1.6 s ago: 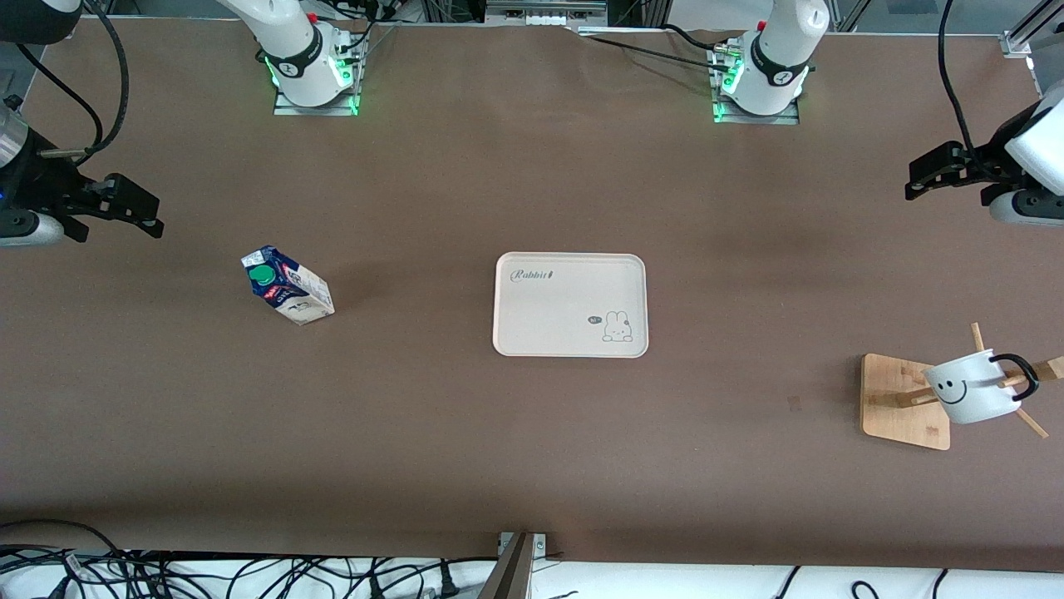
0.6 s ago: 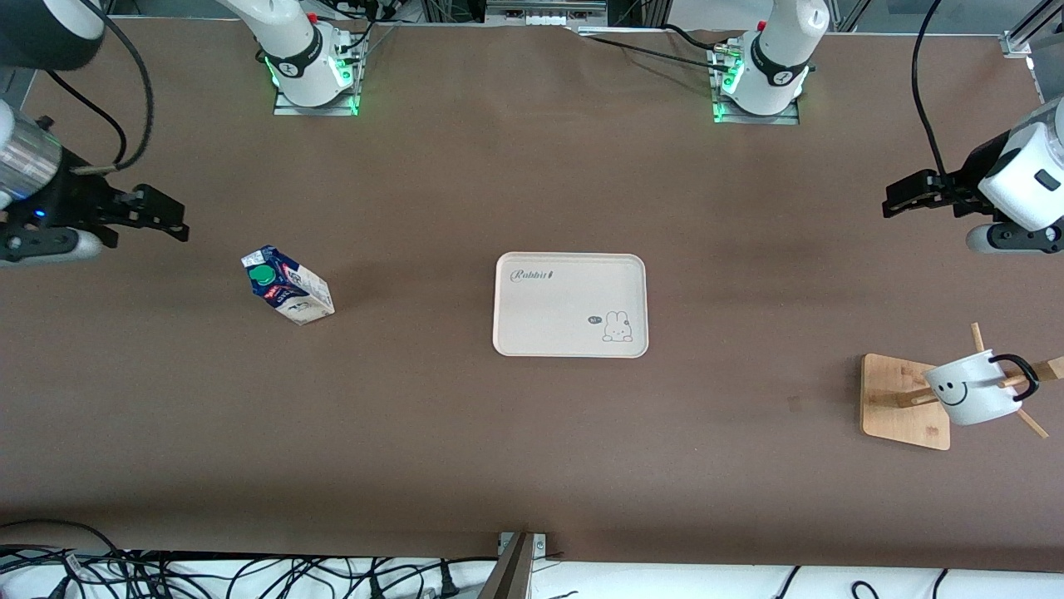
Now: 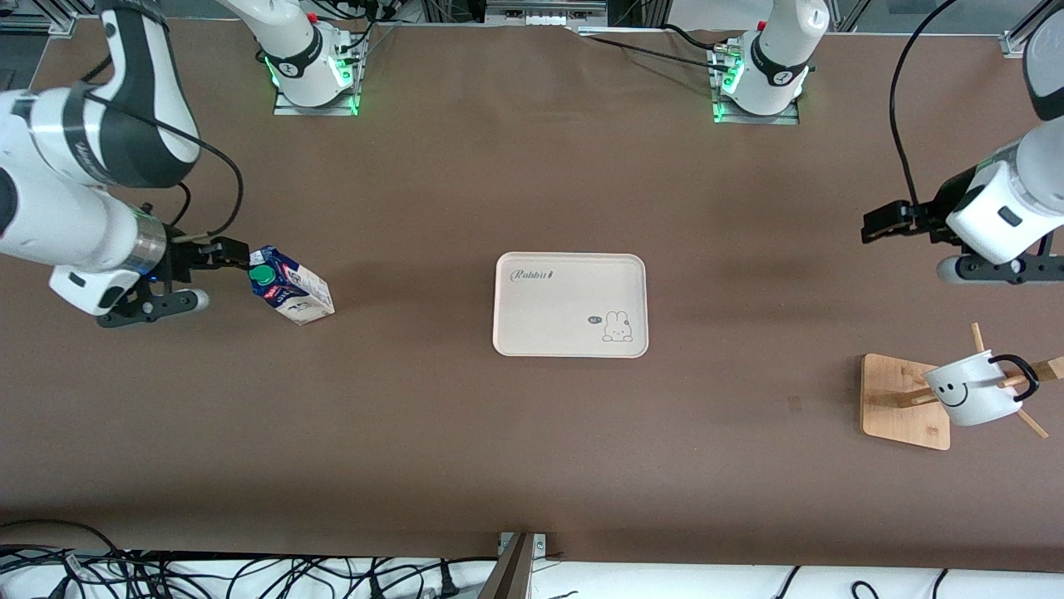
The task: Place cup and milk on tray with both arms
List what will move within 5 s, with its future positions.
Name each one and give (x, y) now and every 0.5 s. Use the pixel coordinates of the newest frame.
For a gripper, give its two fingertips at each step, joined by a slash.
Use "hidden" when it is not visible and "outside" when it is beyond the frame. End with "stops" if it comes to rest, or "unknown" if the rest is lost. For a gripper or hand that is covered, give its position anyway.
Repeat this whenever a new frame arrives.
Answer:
blue and white milk carton: (289, 286) (289, 286) (289, 286) (289, 290) (343, 292) (451, 287) (525, 284) stops
robot's left gripper: (864, 236)/(926, 236) (851, 303)/(911, 303) (847, 321)/(904, 321) (843, 313)/(899, 313) (885, 326)/(942, 323) (870, 321)/(923, 318) (866, 323)/(915, 317) (884, 333)/(928, 323) (895, 358)/(938, 346) (896, 373)/(935, 358) (917, 395)/(957, 379)
robot's right gripper: (187, 275)/(242, 264) (222, 281)/(272, 270) (229, 277)/(278, 266) (247, 272)/(277, 266) (303, 272)/(320, 269) (457, 258)/(473, 257) (522, 262)/(539, 262) (514, 268)/(544, 268) (506, 270)/(557, 273) (364, 264)/(422, 269) (237, 229)/(300, 229)

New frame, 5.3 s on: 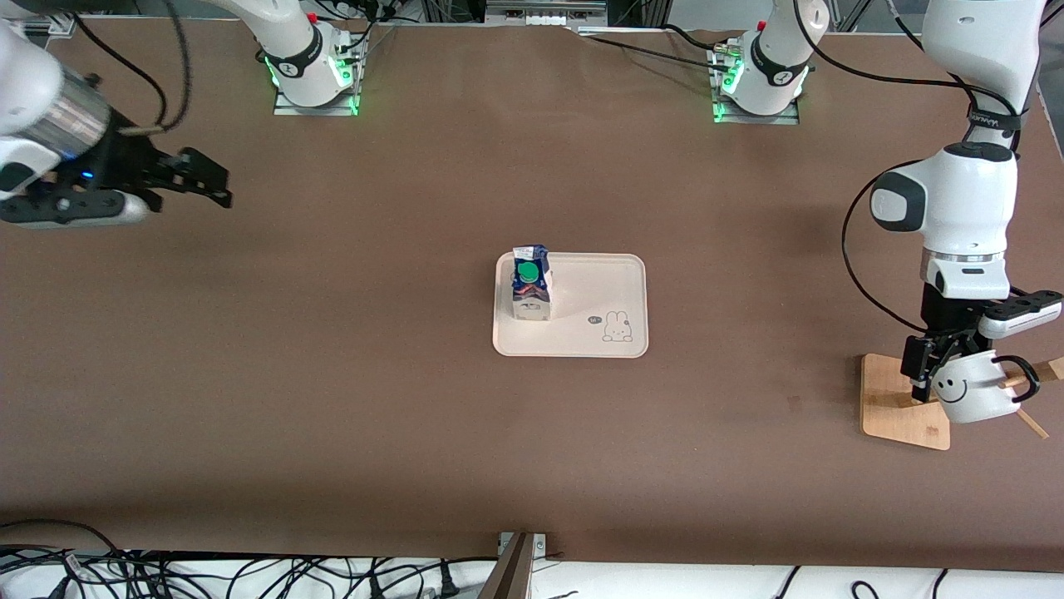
white smiley mug: (977, 386) (979, 387) (981, 389) (983, 395) (978, 399) (964, 395) (944, 377) (900, 356) (850, 327) (801, 298) (728, 277)
robot's left gripper: (921, 401)/(961, 384) (929, 405)/(970, 389) (936, 409)/(962, 398) (945, 407)/(949, 405) (941, 407)/(945, 406) (923, 401)/(926, 400) (909, 383)/(912, 382) (872, 360)/(875, 359) (842, 315)/(846, 314) (781, 274)/(785, 274) (695, 259)/(699, 260)
robot's right gripper: (163, 206)/(227, 202) (106, 197)/(172, 189) (111, 195)/(178, 188) (98, 195)/(167, 188) (94, 196)/(164, 190) stops

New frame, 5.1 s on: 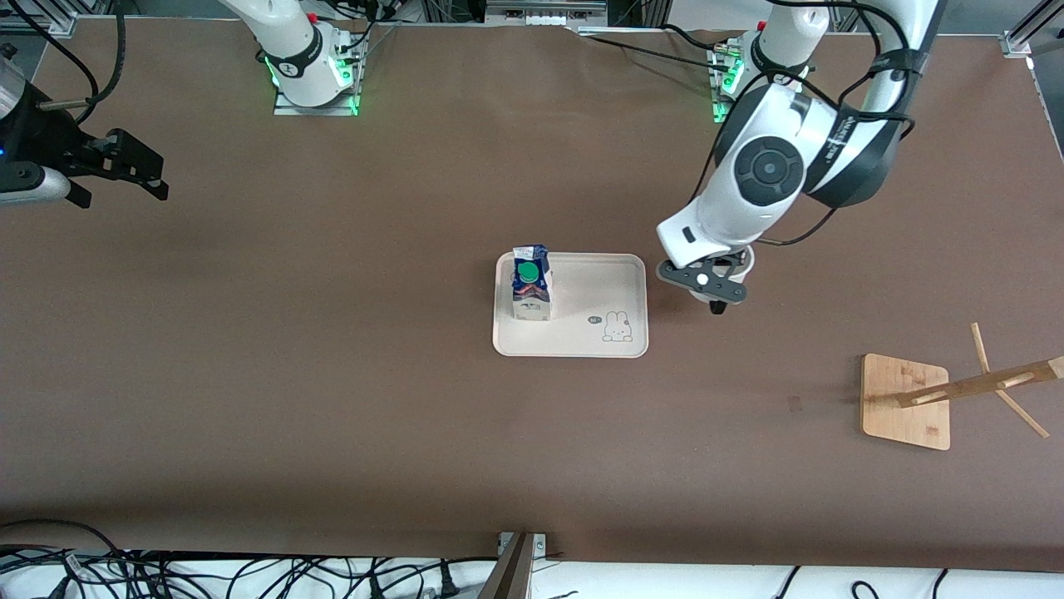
white smiley mug: (716, 275) (663, 273) (627, 280) (610, 289) stops
robot's left gripper: (685, 258)/(689, 259) (637, 252)/(640, 254) (610, 254)/(613, 256) (592, 267)/(595, 269) (588, 272)/(591, 274) (585, 280)/(589, 282) (582, 283)/(590, 286) (572, 278)/(607, 293) (605, 250)/(649, 268) (718, 238)/(779, 254) (837, 253)/(903, 256)

